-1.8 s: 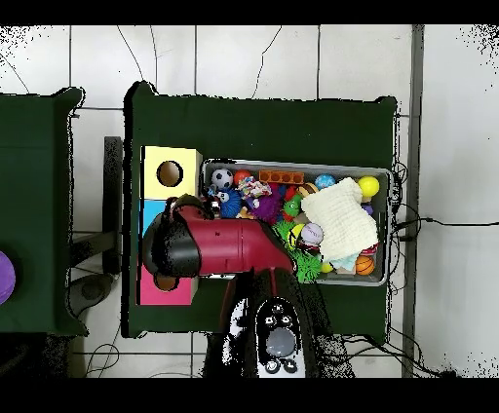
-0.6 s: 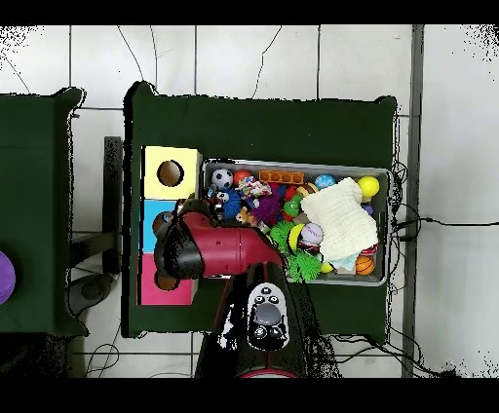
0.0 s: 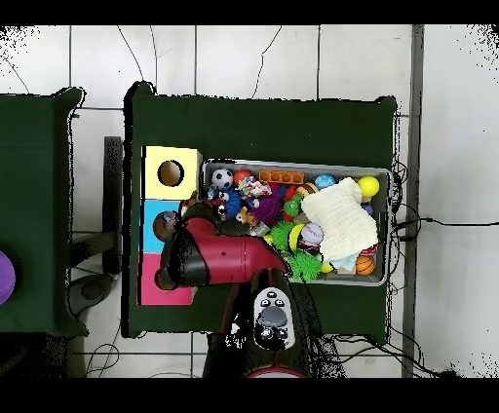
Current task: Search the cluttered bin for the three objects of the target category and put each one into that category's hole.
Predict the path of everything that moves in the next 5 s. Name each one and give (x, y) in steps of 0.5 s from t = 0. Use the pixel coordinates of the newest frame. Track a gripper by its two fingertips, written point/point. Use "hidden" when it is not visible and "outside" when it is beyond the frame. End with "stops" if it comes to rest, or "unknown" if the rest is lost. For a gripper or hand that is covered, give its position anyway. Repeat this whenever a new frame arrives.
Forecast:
robot gripper: (205, 204)/(227, 206) (212, 204)/(233, 207) (214, 207)/(234, 208) (217, 207)/(230, 209) (218, 207)/(225, 209) (214, 209)/(221, 211) (207, 212)/(223, 214) (205, 215)/(227, 217) (206, 217)/(228, 218) (206, 217)/(228, 219) (211, 219)/(223, 220)

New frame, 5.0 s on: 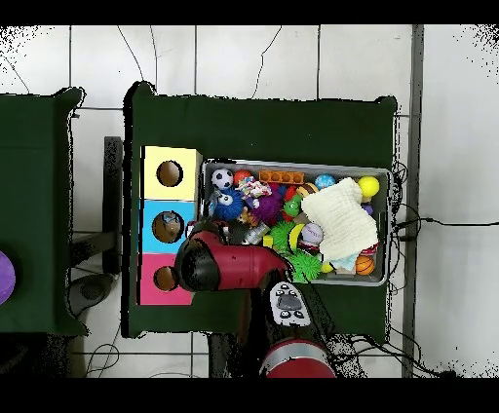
blue item in clear plastic wrapper: (213, 212) (214, 214) (215, 212) (216, 211) (211, 211) (196, 216) (176, 223) (161, 227) stops
robot gripper: (211, 219)/(223, 220) (214, 220)/(219, 221) (213, 219)/(218, 220) (211, 219)/(217, 220) (205, 220)/(211, 221) (189, 225)/(195, 226) (168, 231)/(173, 233) (153, 235)/(159, 236) (151, 235)/(159, 238) (147, 237)/(164, 240) (144, 238)/(168, 242)

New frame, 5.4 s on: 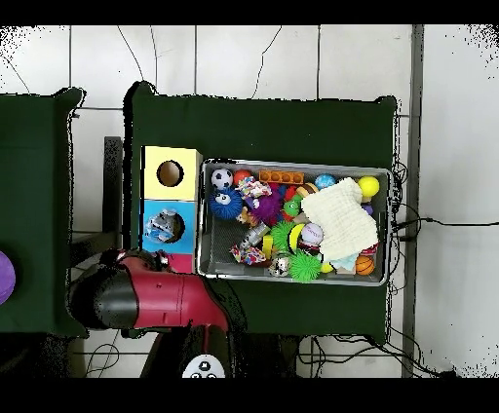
robot gripper: (144, 238)/(168, 242) (152, 235)/(174, 238) (162, 228)/(179, 232) (166, 229)/(173, 231) (171, 230)/(176, 232) (175, 231)/(180, 232) (174, 233)/(179, 234) (172, 236)/(178, 238) (159, 263)/(165, 264) (152, 273)/(157, 275) (149, 263)/(154, 265)

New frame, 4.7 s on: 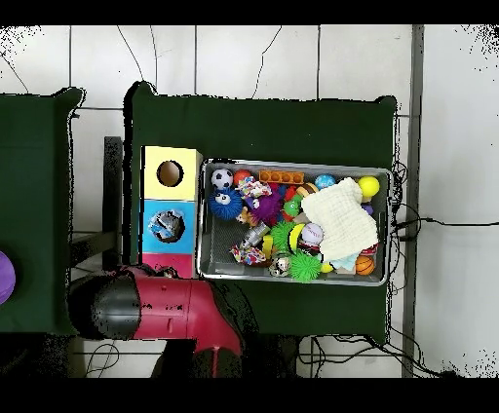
blue item in clear plastic wrapper: (165, 224) (165, 224) (165, 224) (166, 223) (168, 224) (171, 224) (172, 220) (177, 212) stops
robot gripper: (149, 272)/(154, 274) (149, 257)/(154, 259) (155, 243)/(160, 245) (157, 235)/(162, 237) (161, 230)/(166, 232) (166, 227)/(171, 228) (168, 224)/(173, 226) (169, 223)/(175, 224) (170, 223)/(176, 224) (167, 226)/(173, 228) (156, 241)/(161, 242)

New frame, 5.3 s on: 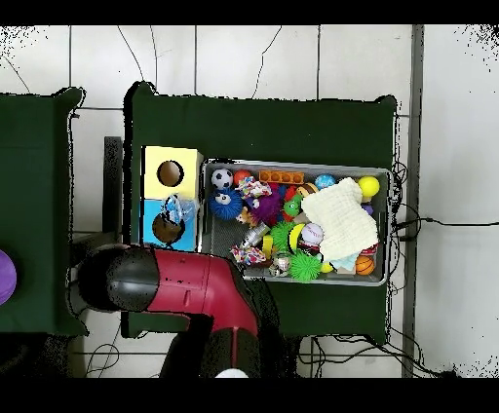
robot gripper: (147, 254)/(152, 256) (138, 250)/(143, 252) (144, 221)/(150, 223) (164, 200)/(169, 202) (173, 195)/(179, 196) (176, 194)/(181, 195) (181, 193)/(186, 194) (182, 192)/(187, 194) (180, 193)/(186, 195) (179, 197)/(184, 199) (177, 203)/(182, 205)

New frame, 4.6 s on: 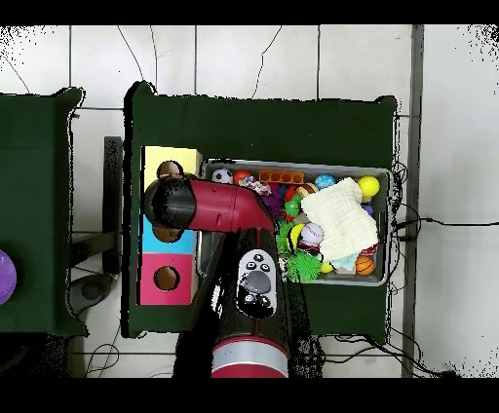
robot gripper: (179, 198)/(184, 199) (176, 205)/(182, 206) (173, 212)/(179, 214) (170, 218)/(176, 220) (169, 221)/(175, 222) (169, 221)/(176, 222) (167, 221)/(185, 223) (177, 222)/(199, 224) (188, 226)/(211, 228) (203, 232)/(226, 234) (229, 247)/(251, 249)

